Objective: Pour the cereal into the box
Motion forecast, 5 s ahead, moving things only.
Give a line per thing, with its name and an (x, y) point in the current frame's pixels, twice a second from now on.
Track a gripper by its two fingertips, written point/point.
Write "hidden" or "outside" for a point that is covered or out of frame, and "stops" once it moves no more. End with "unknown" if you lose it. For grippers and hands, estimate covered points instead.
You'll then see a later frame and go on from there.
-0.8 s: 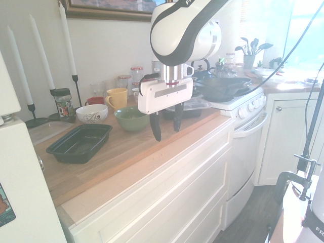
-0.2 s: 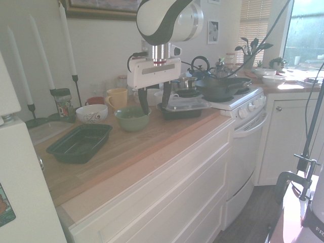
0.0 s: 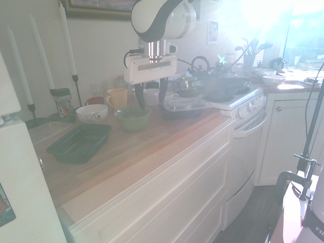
green bowl: (133, 118) (133, 118) (133, 118) (133, 118) (132, 118) (131, 117) (130, 116) (128, 112) (121, 101) (107, 101) (99, 101)
cereal pieces: hidden hidden hidden hidden hidden hidden hidden hidden (119, 104) (107, 109) (100, 110)
robot gripper: (143, 110)/(160, 105) (136, 106)/(153, 103) (136, 113)/(152, 110) (134, 118)/(150, 113) (133, 118)/(146, 113) (135, 116)/(144, 112) (137, 114)/(143, 110) (137, 108)/(142, 105) (131, 96)/(136, 93) (115, 94)/(120, 91) (105, 90)/(109, 86)

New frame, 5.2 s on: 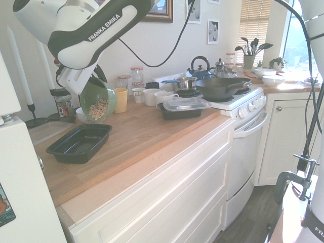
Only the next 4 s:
green bowl: (98, 100) (96, 102) (93, 104) (91, 106) (103, 95) (118, 95) (130, 108) (135, 118) (137, 118)
cereal pieces: (99, 109) (95, 121) (90, 133) (86, 145) stops
robot gripper: (103, 88)/(107, 84) (101, 89)/(105, 85) (99, 91)/(103, 87) (97, 93)/(101, 89) (111, 86)/(115, 81) (128, 90)/(133, 87) (140, 105)/(147, 103) (144, 114)/(152, 112) (145, 115)/(153, 113)

